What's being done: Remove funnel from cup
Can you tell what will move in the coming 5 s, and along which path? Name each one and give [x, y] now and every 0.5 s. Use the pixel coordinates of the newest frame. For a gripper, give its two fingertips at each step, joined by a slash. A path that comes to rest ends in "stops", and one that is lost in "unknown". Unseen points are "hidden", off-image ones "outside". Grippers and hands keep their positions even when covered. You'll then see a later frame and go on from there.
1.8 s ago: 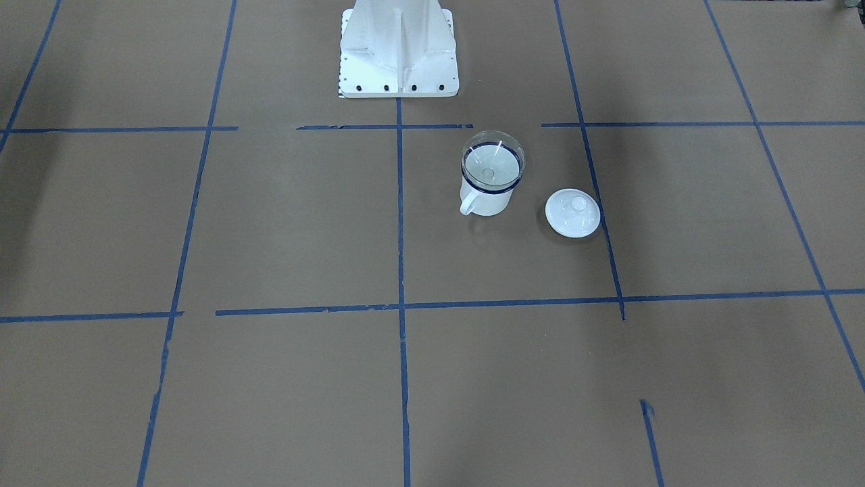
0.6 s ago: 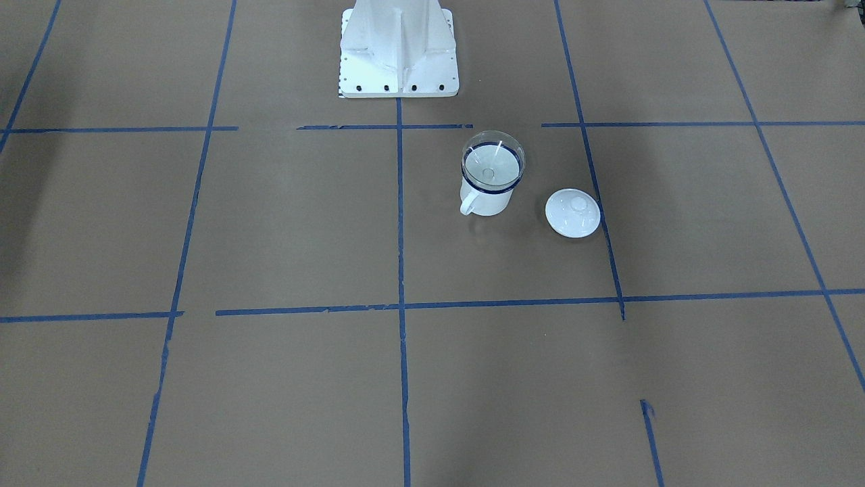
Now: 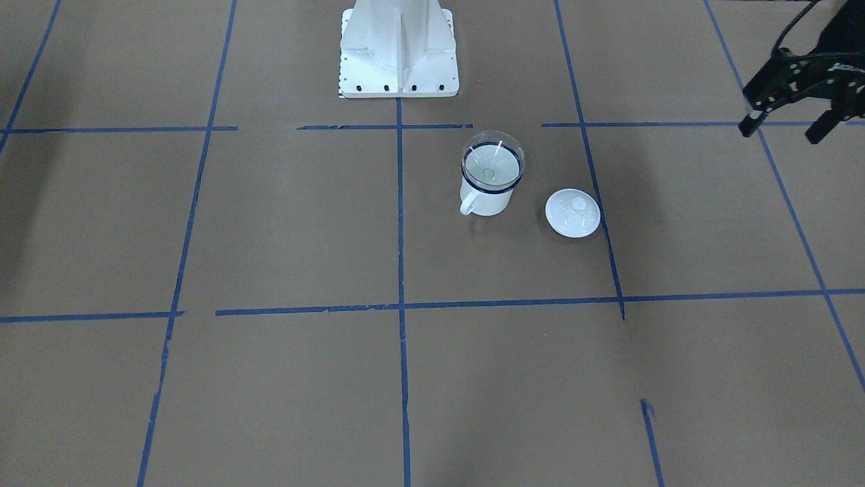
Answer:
clear plastic funnel: [493, 160] [493, 160] [493, 160] [493, 160] [499, 156] [509, 151] [518, 146] [538, 179] [560, 222] [565, 268] [566, 314]
robot's left gripper: [809, 142]/[746, 135] [661, 154]/[602, 148] [559, 142]/[504, 137] [505, 152]/[455, 150] [488, 168]/[449, 166] [467, 168]/[464, 168] [480, 150]/[478, 150] [514, 143]/[512, 143] [523, 212]/[521, 213] [557, 309]/[555, 309] [578, 367]/[577, 367]

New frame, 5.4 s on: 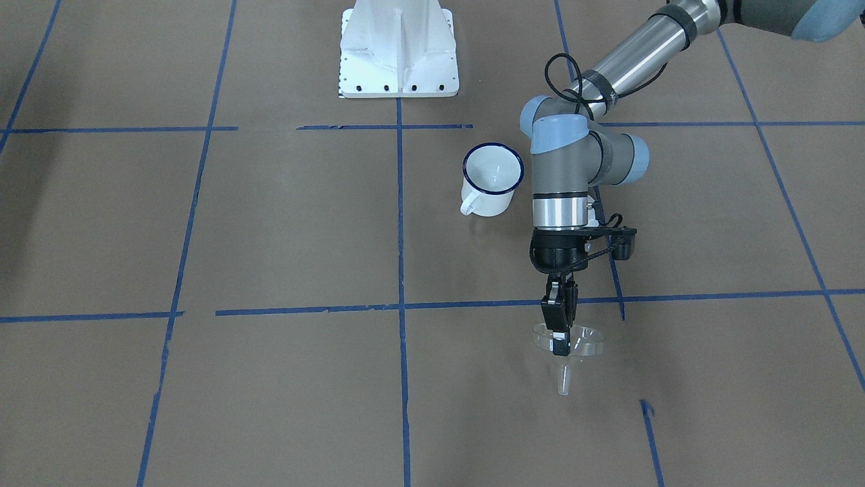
robot's left gripper: [563, 358]/[563, 358] [561, 351]/[561, 352] [565, 346]/[556, 355] [565, 326]/[536, 342] [586, 275]/[545, 288] [604, 243]/[557, 251] [628, 230]/[583, 236] [606, 209]/[563, 213] [597, 205]/[560, 209] [590, 206]/[563, 209] [588, 206]/[562, 209]

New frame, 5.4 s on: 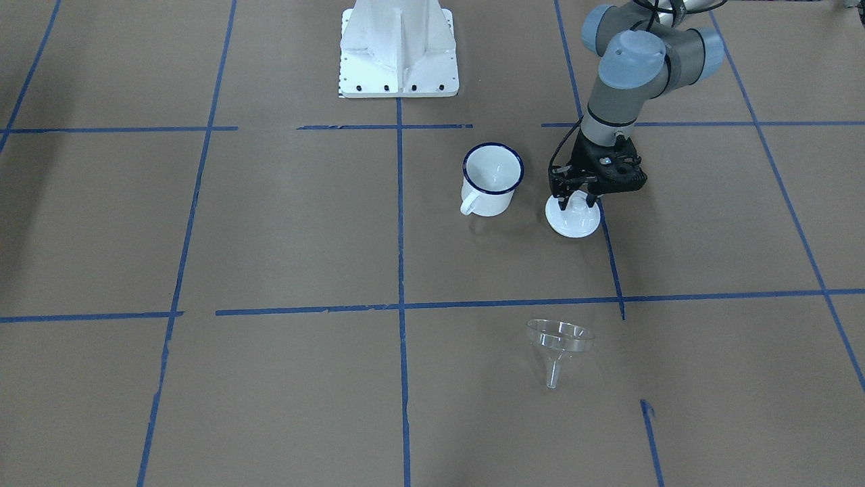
white round lid: [573, 214] [573, 214] [574, 214] [574, 215] [582, 204] [563, 181] [527, 162] [515, 162] [503, 162] [494, 163] [493, 164]
robot's left gripper: [588, 207]/[562, 209] [589, 209]/[564, 211] [589, 210]/[566, 212] [586, 211]/[569, 212] [604, 206]/[586, 208] [589, 172]/[569, 176] [527, 149]/[510, 154] [514, 154]/[497, 160] stops

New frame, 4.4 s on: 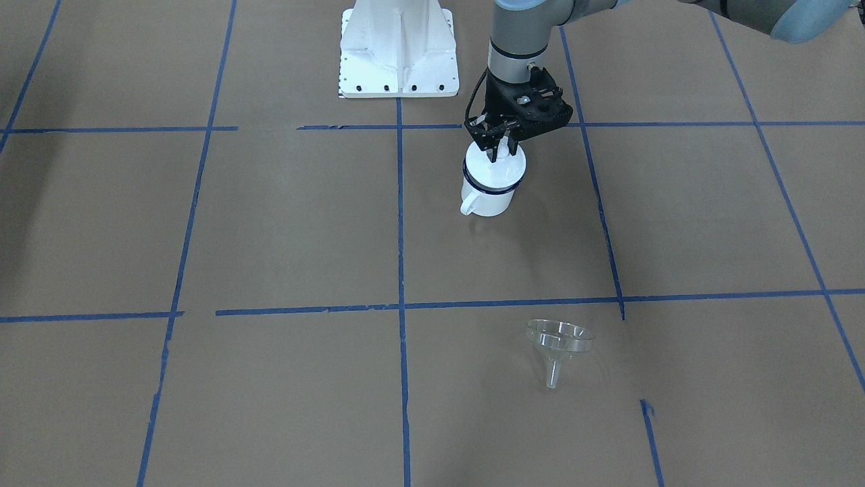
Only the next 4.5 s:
robot's left gripper: [510, 155]/[493, 161] [508, 156]/[491, 162] [514, 155]/[484, 164] [524, 147]/[478, 161] [576, 163]/[520, 168] [733, 236]/[667, 235] outside/[846, 258] outside outside outside

